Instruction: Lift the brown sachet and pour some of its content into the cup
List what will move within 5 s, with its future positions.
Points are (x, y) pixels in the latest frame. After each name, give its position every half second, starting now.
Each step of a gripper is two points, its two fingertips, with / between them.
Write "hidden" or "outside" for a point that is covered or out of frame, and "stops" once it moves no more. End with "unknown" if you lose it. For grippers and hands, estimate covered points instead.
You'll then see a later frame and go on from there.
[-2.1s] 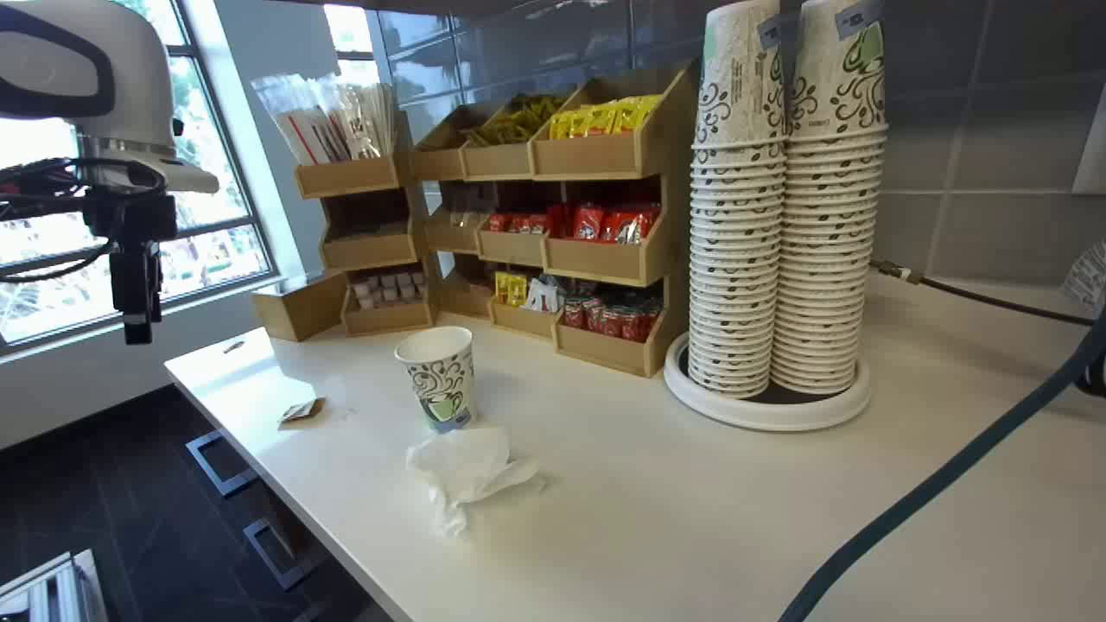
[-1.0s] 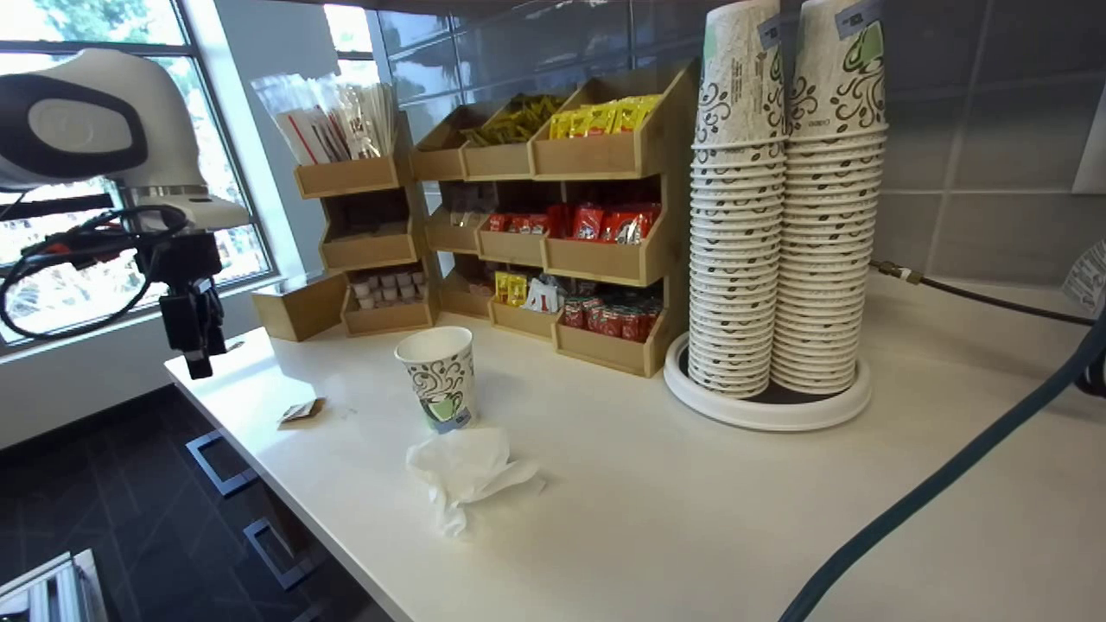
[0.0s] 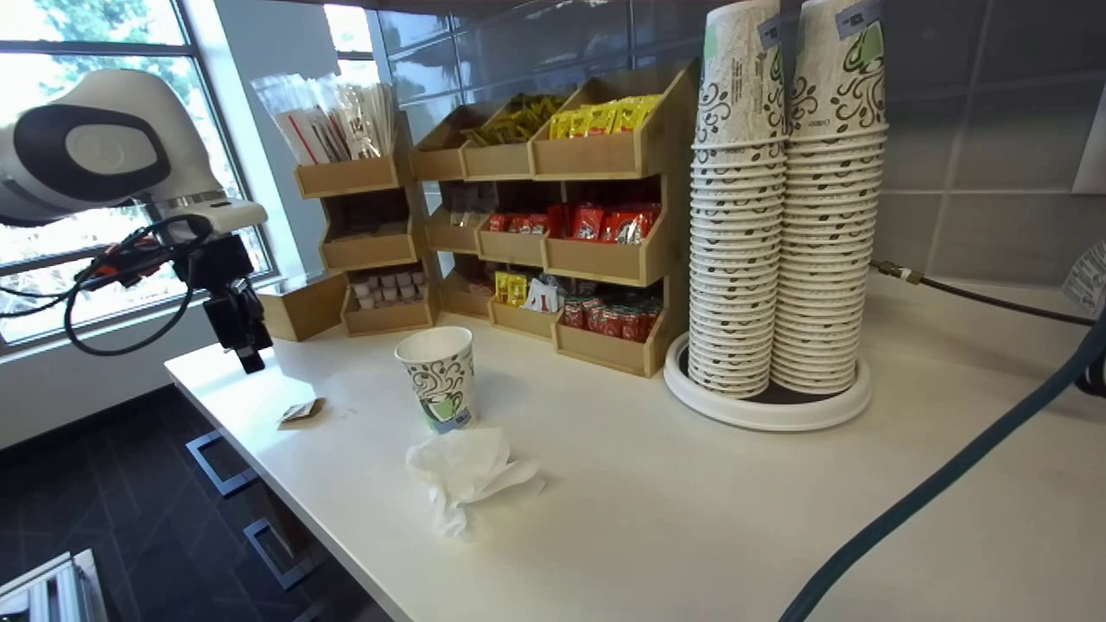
gripper: (258, 369)/(267, 348) (274, 378)/(282, 354) (284, 393)/(289, 369) (298, 385)/(276, 371) (305, 381)/(260, 378) (308, 390)/(246, 398) (311, 388)/(242, 405) (324, 374)/(257, 395) (323, 373)/(258, 396) (324, 375)/(262, 400) (328, 379)/(273, 406)

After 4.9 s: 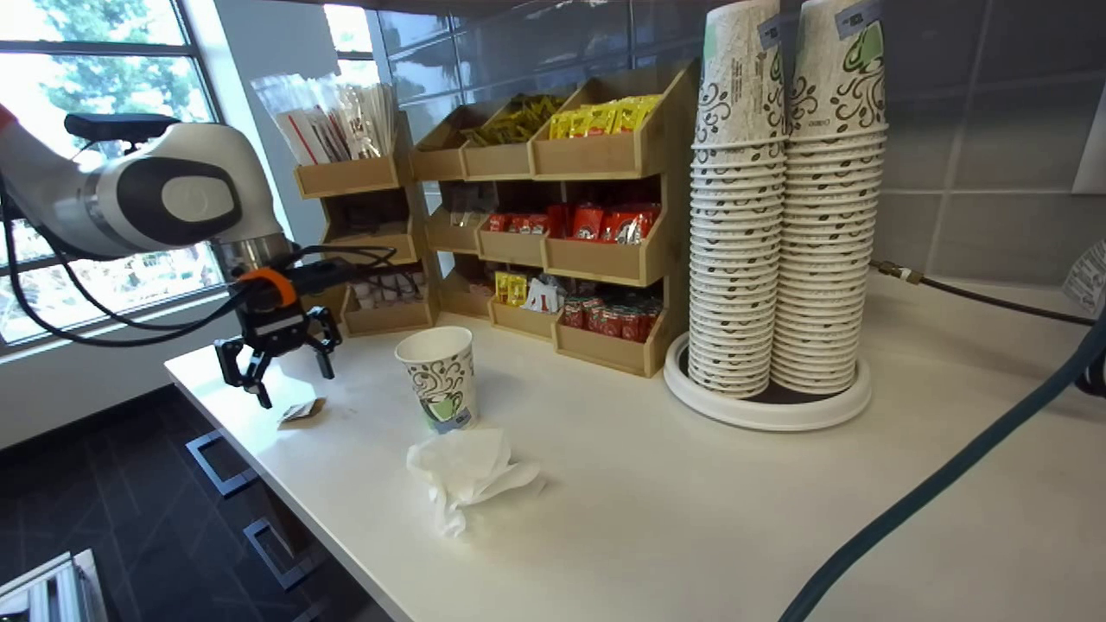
brown sachet: (301, 411) (302, 411) (303, 411) (301, 413) (295, 417) (290, 421) (289, 422) (290, 420) (298, 410) (305, 402) (320, 353)
gripper: (327, 379)/(270, 406) (320, 393)/(292, 408) (307, 405)/(306, 405) (310, 403)/(302, 408) (325, 390)/(288, 411) (332, 369)/(280, 400) (326, 382)/(276, 413) (319, 398)/(286, 419) (307, 409)/(301, 413) (309, 406)/(308, 407) (327, 355)/(325, 356)

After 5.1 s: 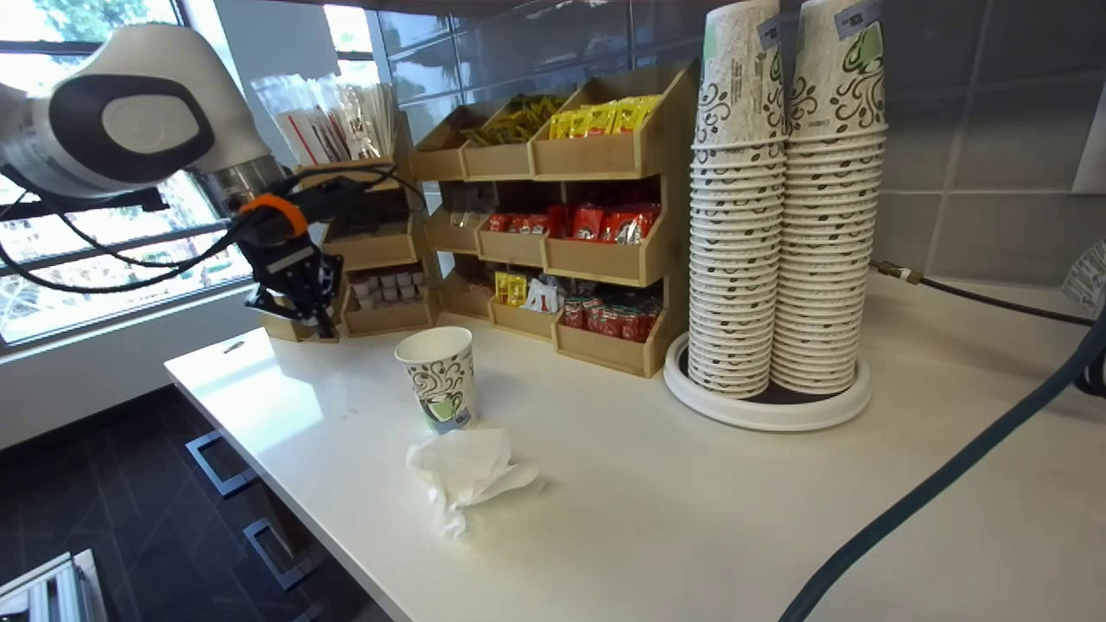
brown sachet: (325, 337) (350, 296) (383, 268) (423, 266) (446, 276) (451, 300) hidden hidden hidden hidden hidden
gripper: (331, 336)/(330, 337) (351, 278)/(349, 278) (388, 255)/(386, 255) (436, 256)/(435, 257) (454, 268)/(452, 268) (461, 293)/(460, 294) (459, 310)/(457, 311) (456, 313)/(455, 313) (447, 312)/(446, 312) (442, 322)/(441, 322) (444, 326)/(443, 326)

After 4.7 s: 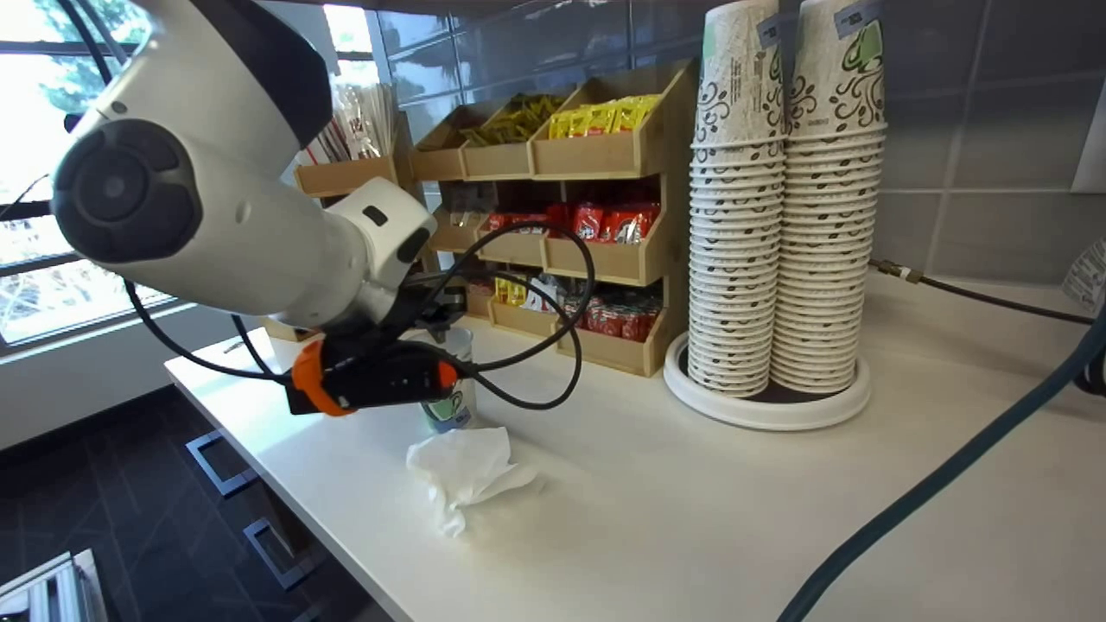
gripper: (443, 328)/(442, 328) (444, 323)/(443, 324) (449, 312)/(448, 313) (443, 305)/(442, 305) (431, 303)/(429, 303) (421, 303)/(419, 303) (412, 292)/(411, 292) (413, 279)/(411, 279) (413, 298)/(411, 298) (422, 294)/(418, 295) (421, 299)/(420, 299)

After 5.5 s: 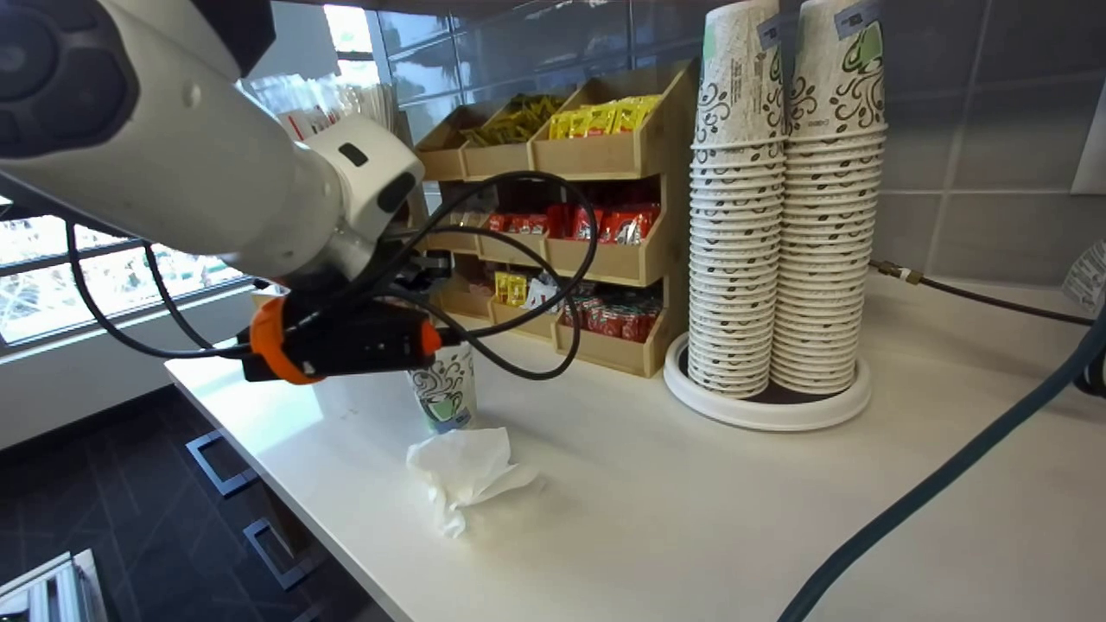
brown sachet: hidden hidden hidden hidden (413, 299) (342, 268) (283, 276) (266, 317) (268, 355) (297, 380) (304, 394)
gripper: (423, 299)/(419, 300) (426, 299)/(413, 300) (420, 299)/(419, 299) (419, 298)/(418, 298) (400, 285)/(399, 285) (350, 260)/(349, 260) (295, 270)/(294, 270) (277, 310)/(276, 310) (274, 350)/(273, 350) (310, 370)/(309, 370) (315, 392)/(314, 392)

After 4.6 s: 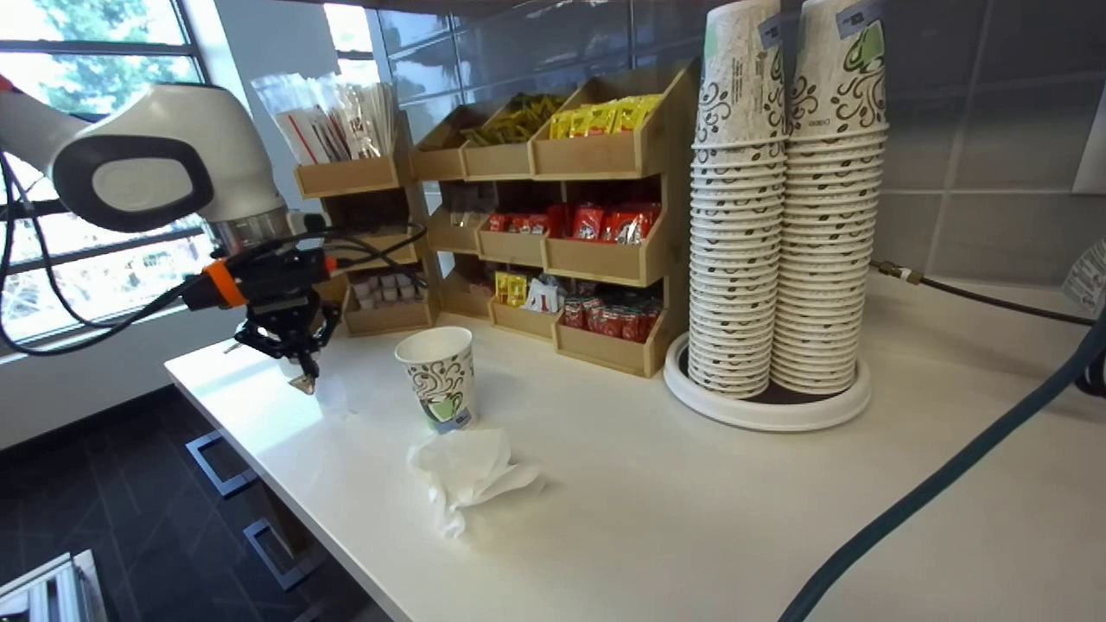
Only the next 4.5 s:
gripper: (314, 375)/(313, 375) (316, 391)/(313, 392) (333, 376)/(295, 384) (332, 365)/(267, 379) (330, 385)/(266, 400) (336, 379)/(274, 394) (340, 358)/(278, 370) (318, 320)/(255, 329) (285, 278)/(225, 287) (270, 249)/(216, 259)

